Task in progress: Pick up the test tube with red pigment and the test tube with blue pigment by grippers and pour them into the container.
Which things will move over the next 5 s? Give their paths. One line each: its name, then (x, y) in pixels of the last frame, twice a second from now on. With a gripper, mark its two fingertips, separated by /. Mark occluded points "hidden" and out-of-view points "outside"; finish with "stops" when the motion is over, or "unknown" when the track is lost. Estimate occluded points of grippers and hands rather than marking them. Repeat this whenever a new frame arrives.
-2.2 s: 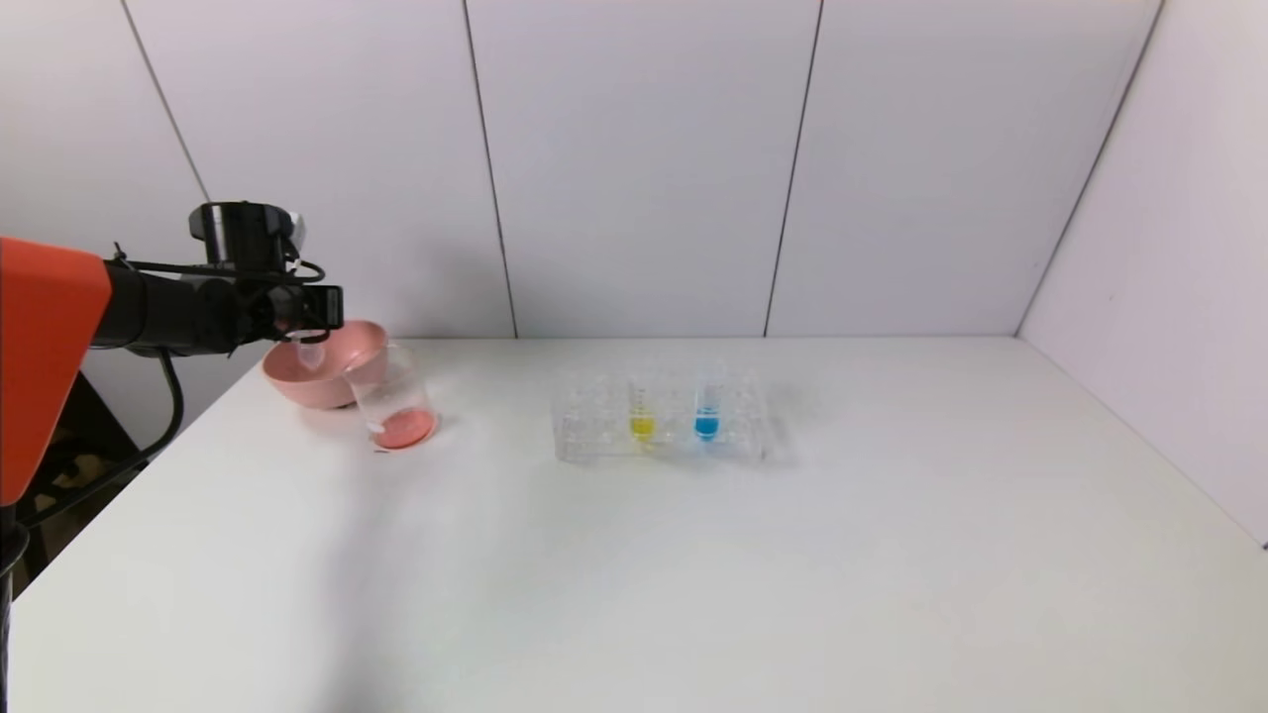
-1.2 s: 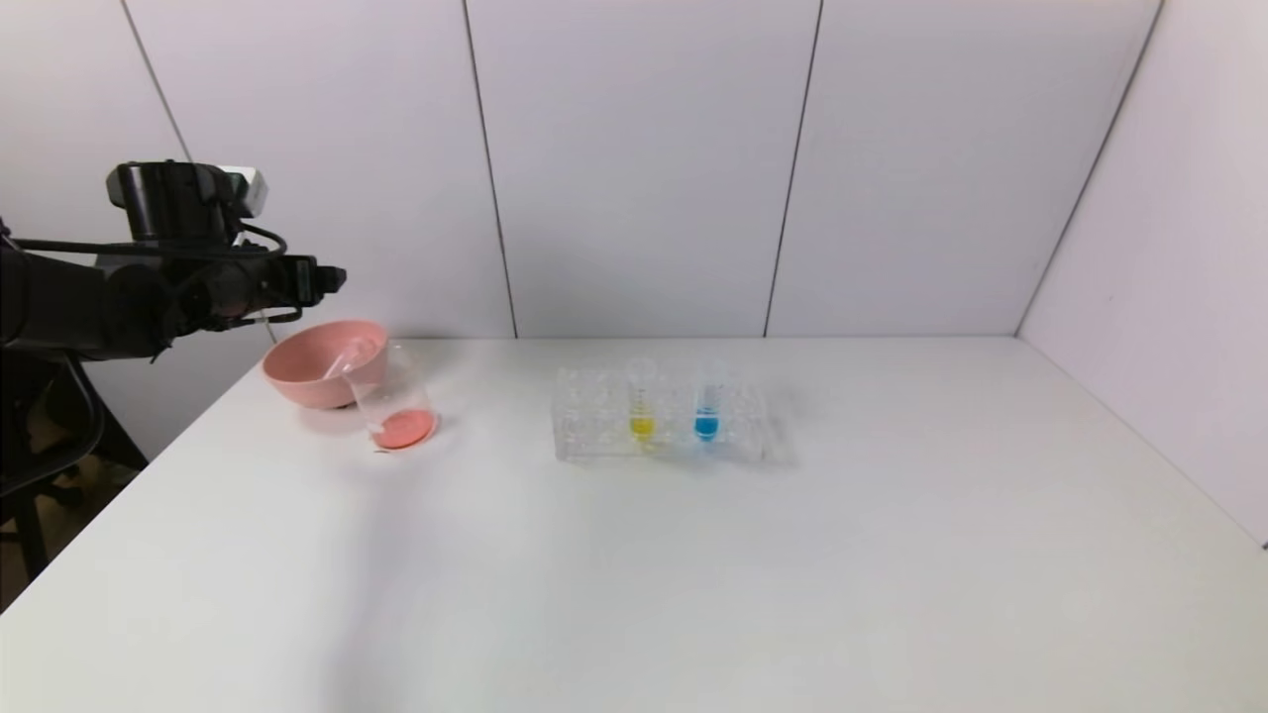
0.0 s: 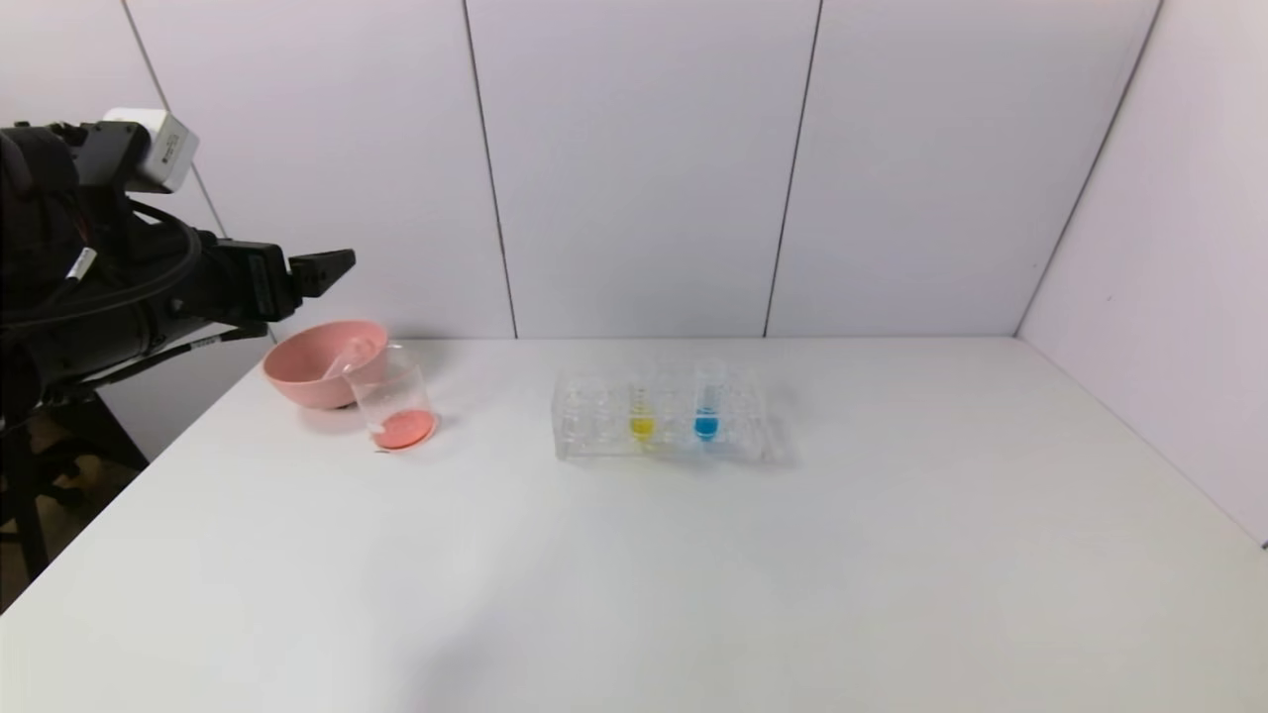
robot's left gripper: (229, 247)/(337, 253) (307, 247)/(398, 260) (399, 293)/(474, 313) (497, 317)/(569, 349) (566, 358)/(641, 398) (614, 375)/(696, 414) (652, 399)/(734, 438) (671, 383)/(753, 414) (674, 385)/(754, 411) (670, 376)/(750, 398) (665, 370)/(746, 389)

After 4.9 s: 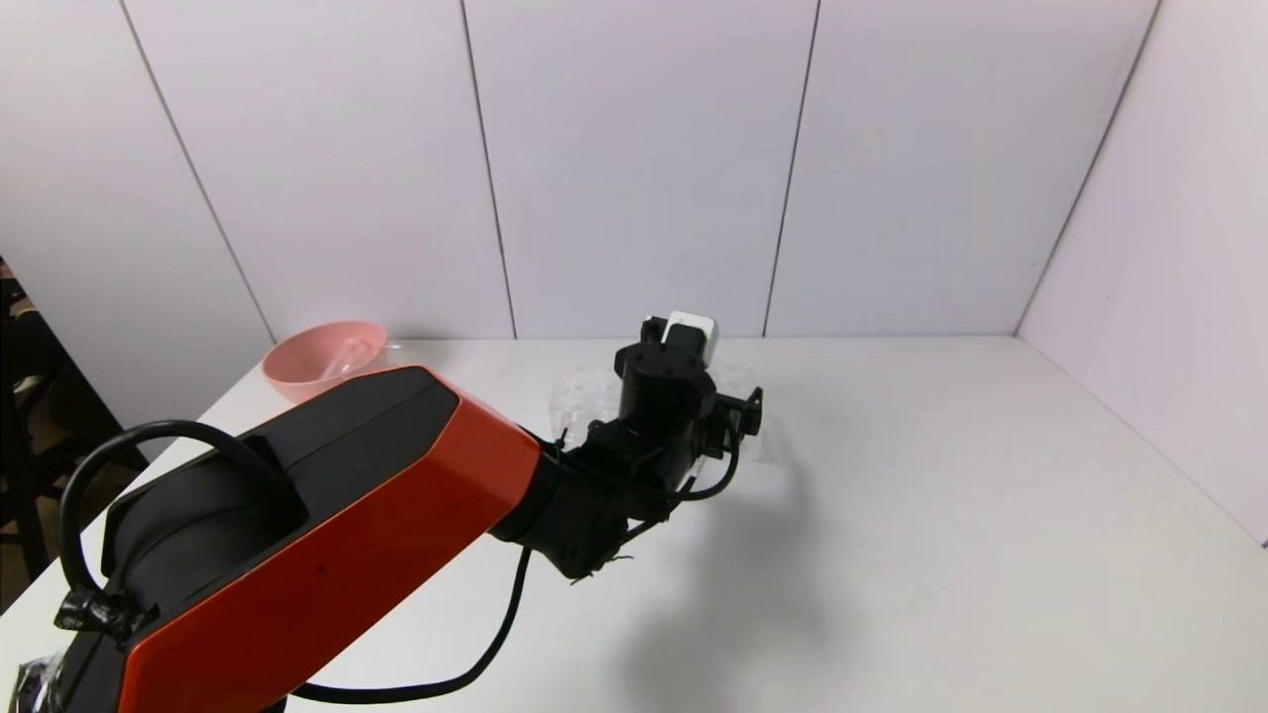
robot's left gripper: (665, 370)/(746, 389) (666, 370)/(746, 387) (668, 373)/(747, 391) (666, 367)/(744, 384) (664, 364)/(740, 381) (662, 366)/(735, 381) (680, 370)/(710, 376) (686, 372)/(704, 376) (686, 370)/(704, 374) (687, 349)/(706, 352) (688, 323)/(708, 326)

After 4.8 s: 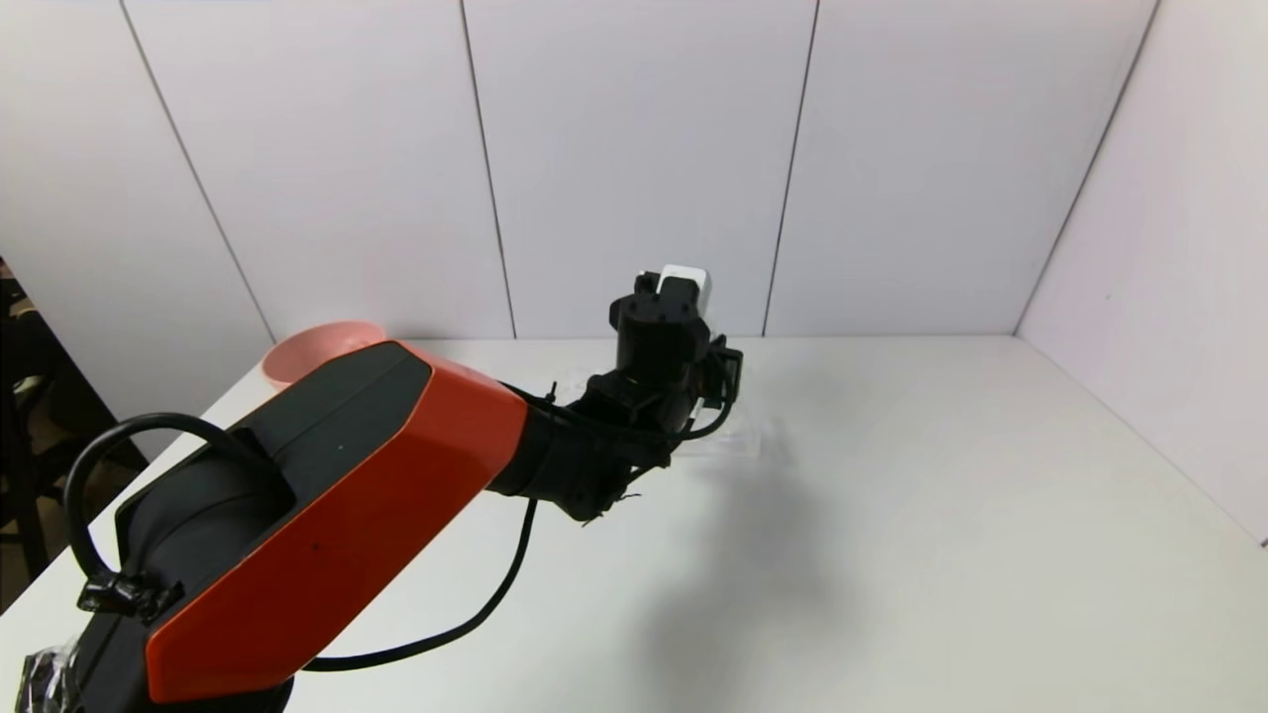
test tube for blue pigment: hidden (699, 323) (688, 295) (654, 263) (596, 239) (524, 231) (446, 230) (378, 220) (323, 231) (279, 245) (275, 253)
robot's left gripper: (689, 335)/(708, 338) (689, 305)/(710, 309) (687, 274)/(708, 277) (663, 251)/(686, 254) (587, 215)/(610, 218) (530, 211)/(553, 214) (447, 209)/(470, 211) (370, 197)/(394, 198) (302, 206)/(326, 207) (263, 221)/(286, 221) (269, 238)/(292, 239)

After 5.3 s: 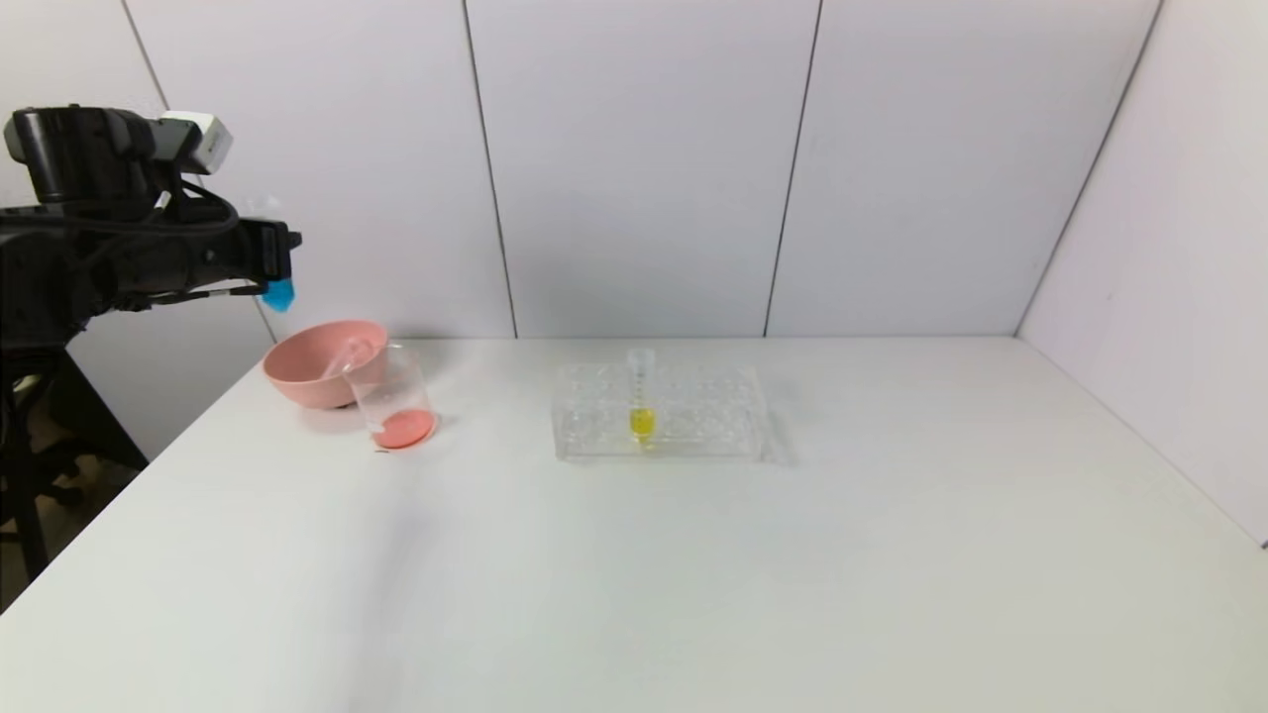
test tube for blue pigment: (273, 254) (251, 255) (260, 259) (265, 274) (267, 291) (271, 304) (275, 318) (275, 326) stops
robot's left gripper: (265, 235)/(288, 237) (257, 236)/(277, 242) (267, 225)/(284, 234) (280, 247)/(294, 260) (284, 276)/(294, 291) (291, 297)/(296, 314) (297, 306)/(301, 323) (299, 310)/(303, 326) (293, 314)/(298, 331) stops

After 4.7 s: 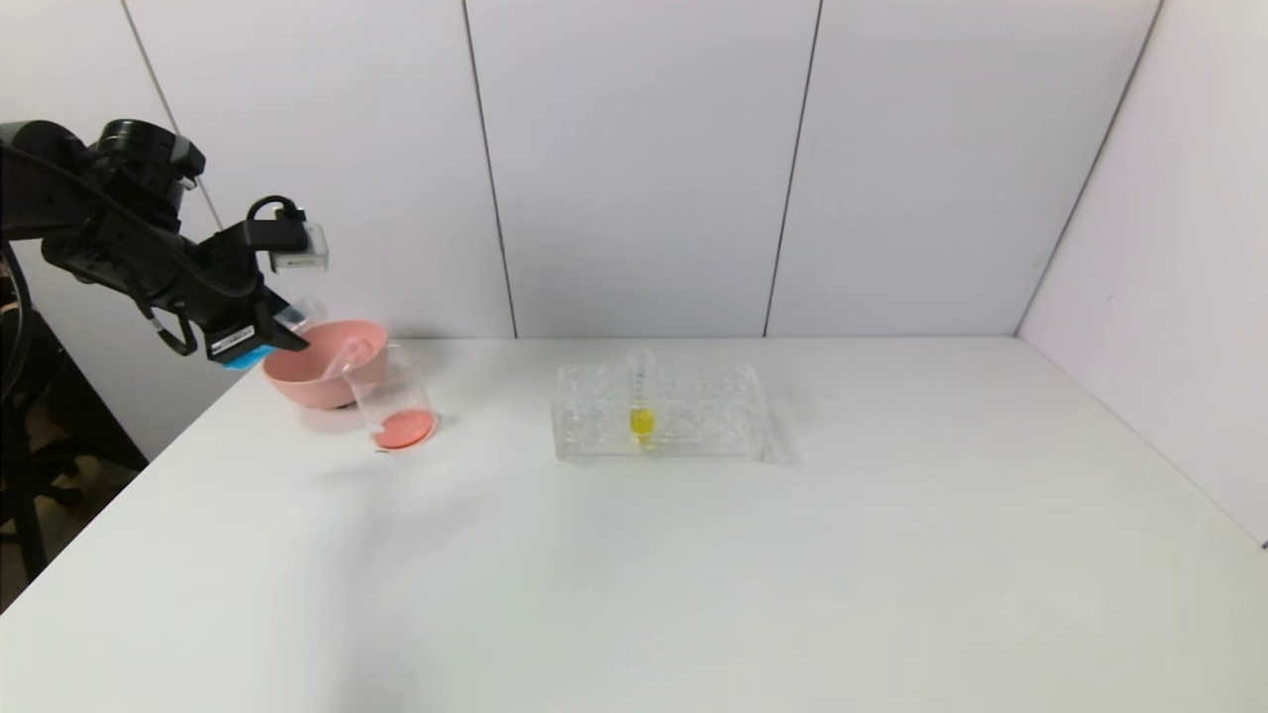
robot's left gripper: (295, 321)/(299, 338) (296, 323)/(301, 340) (292, 324)/(297, 341) (288, 326)/(292, 343) (304, 330)/(307, 348) (309, 335)/(313, 352) stops

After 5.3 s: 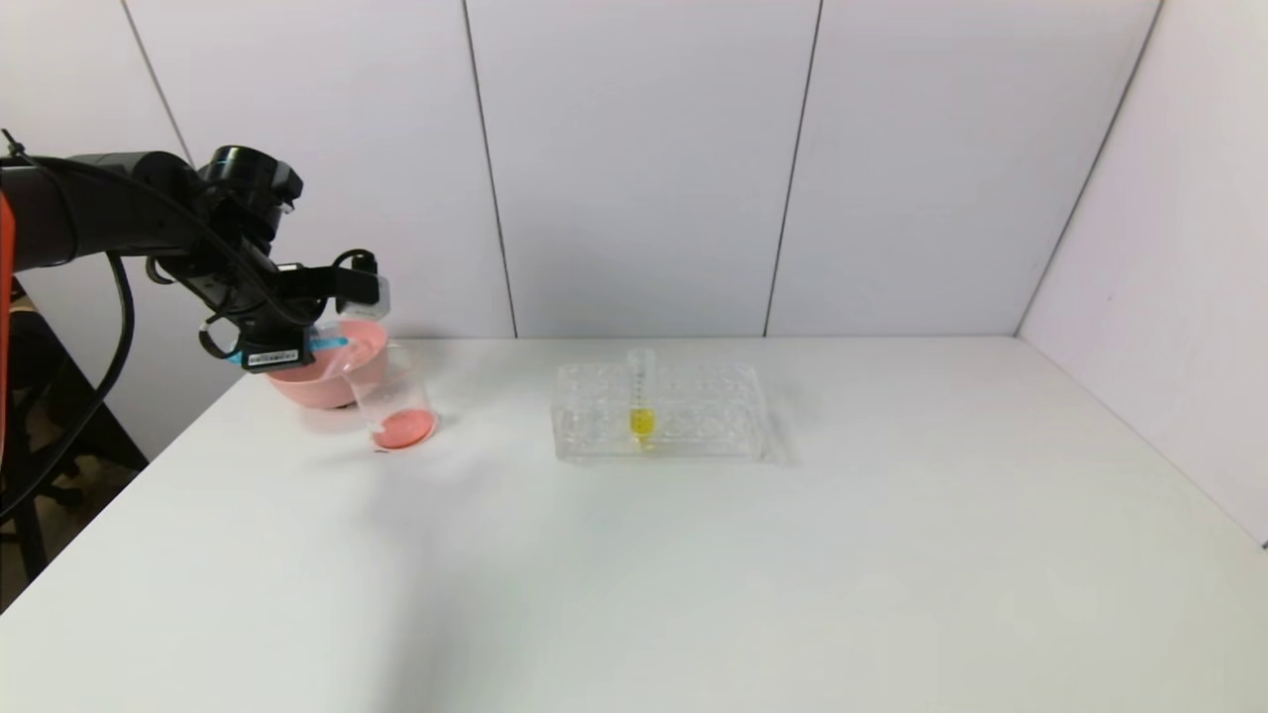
test tube for blue pigment: (291, 345) (288, 339) (285, 334) (283, 330) (282, 324) (284, 302) (280, 261) (272, 229) (276, 226) (294, 276) (305, 309)
robot's left gripper: (310, 336)/(311, 354) (307, 333)/(306, 352) (304, 330)/(301, 349) (306, 326)/(302, 345) (307, 324)/(302, 342) (309, 300)/(312, 319) (295, 248)/(311, 262) (259, 216)/(283, 218) (265, 208)/(288, 208) (285, 260)/(306, 260) (301, 296)/(321, 296)

